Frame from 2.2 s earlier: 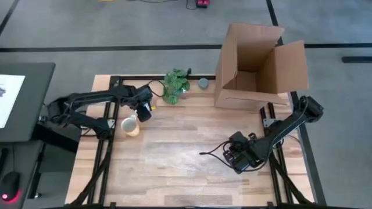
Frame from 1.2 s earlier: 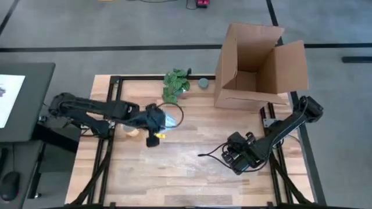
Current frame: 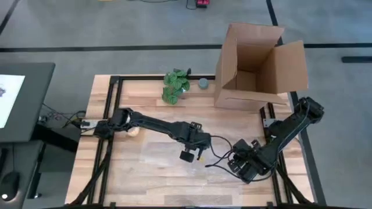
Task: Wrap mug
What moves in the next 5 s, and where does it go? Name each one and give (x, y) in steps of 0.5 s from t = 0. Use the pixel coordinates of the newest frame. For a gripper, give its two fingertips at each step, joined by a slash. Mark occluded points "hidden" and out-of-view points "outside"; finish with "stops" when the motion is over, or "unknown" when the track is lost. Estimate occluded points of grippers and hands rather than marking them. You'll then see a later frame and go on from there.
left gripper: (193, 144)/(194, 141) (192, 143)/(194, 140) (192, 142)/(193, 139) (191, 143)/(193, 138) (187, 143)/(190, 136) (171, 142)/(173, 134) (163, 144)/(165, 136) (158, 145)/(161, 138) (153, 147)/(156, 140) stops
right gripper: (233, 155)/(235, 153) (233, 155)/(235, 152) (233, 155)/(234, 152) (233, 154)/(234, 152) (233, 154)/(234, 152) (234, 151)/(236, 149) (235, 150)/(237, 147) (236, 149)/(237, 147) (236, 148)/(238, 146) (215, 136)/(216, 133) (197, 128)/(198, 126)

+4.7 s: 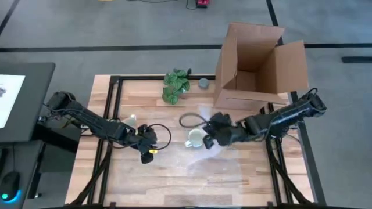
patterned white and blue mug: (195, 139) (195, 139) (186, 140) (181, 137) (180, 138) (180, 141) stops
left gripper: (152, 147)/(155, 140) (151, 149)/(155, 141) (155, 147)/(158, 140) (160, 147)/(161, 141) (165, 145)/(166, 139) (168, 145)/(168, 140) (168, 148)/(169, 142) (169, 150)/(170, 145) (172, 150)/(174, 144) (178, 148)/(180, 142) (179, 144)/(180, 140)
right gripper: (204, 129)/(205, 127) (193, 128)/(193, 126) (189, 133)/(189, 131) (189, 139)/(189, 137) (190, 142)/(190, 140) (190, 143)/(190, 141) (190, 144)/(190, 142) (191, 145)/(191, 144) stops

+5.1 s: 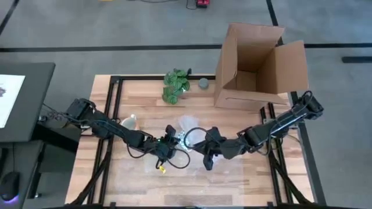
patterned white and blue mug: (183, 141) (183, 141) (184, 143) (183, 145) (184, 144) (186, 140) (188, 138) (188, 136) (188, 135) hidden hidden
clear bubble wrap sheet: (185, 145) (185, 145) (185, 145) (186, 146) (187, 146) (187, 146) (187, 146) (186, 145) (184, 142) (180, 140) (178, 139)
left gripper: (179, 143)/(180, 140) (180, 141)/(181, 138) (181, 140)/(181, 137) (181, 140)/(182, 137) (182, 138)/(184, 135) (184, 135)/(185, 132) (184, 133)/(186, 128) (175, 134)/(178, 127) (161, 136)/(164, 129) (158, 142)/(160, 135) (156, 145)/(157, 138)
right gripper: (191, 148)/(191, 146) (191, 148)/(191, 146) (193, 150)/(193, 149) (197, 153)/(197, 151) (201, 153)/(201, 151) (203, 152)/(203, 151) (204, 152)/(204, 150) (200, 145)/(200, 143) (186, 131)/(187, 130) (176, 131)/(178, 127) (171, 132)/(174, 125)

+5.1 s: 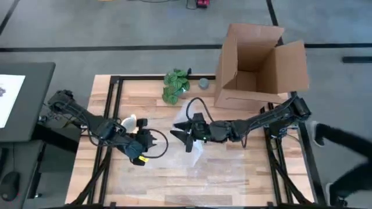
left gripper: (156, 145)/(157, 139) (155, 142)/(155, 136) (151, 142)/(151, 136) (150, 143)/(150, 137) (149, 143)/(149, 137) (153, 140)/(152, 134) (151, 136)/(148, 132) (152, 137)/(151, 134) stops
right gripper: (170, 132)/(173, 125) (163, 136)/(165, 129) (152, 146)/(155, 137) (148, 153)/(149, 142) (149, 154)/(149, 143) (165, 137)/(166, 131) (169, 129)/(171, 125) (167, 131)/(169, 126) stops

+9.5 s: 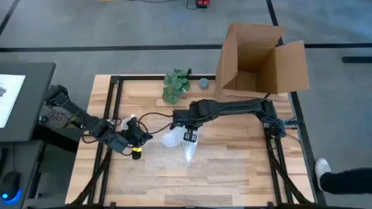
right gripper: (170, 129)/(172, 125) (170, 132)/(171, 128) (169, 134)/(170, 130) (166, 130)/(168, 126) (164, 131)/(166, 127) (167, 133)/(169, 129) (169, 132)/(170, 128) (169, 129)/(170, 125) (162, 136)/(163, 132) (162, 139)/(163, 135) (165, 138)/(166, 134)

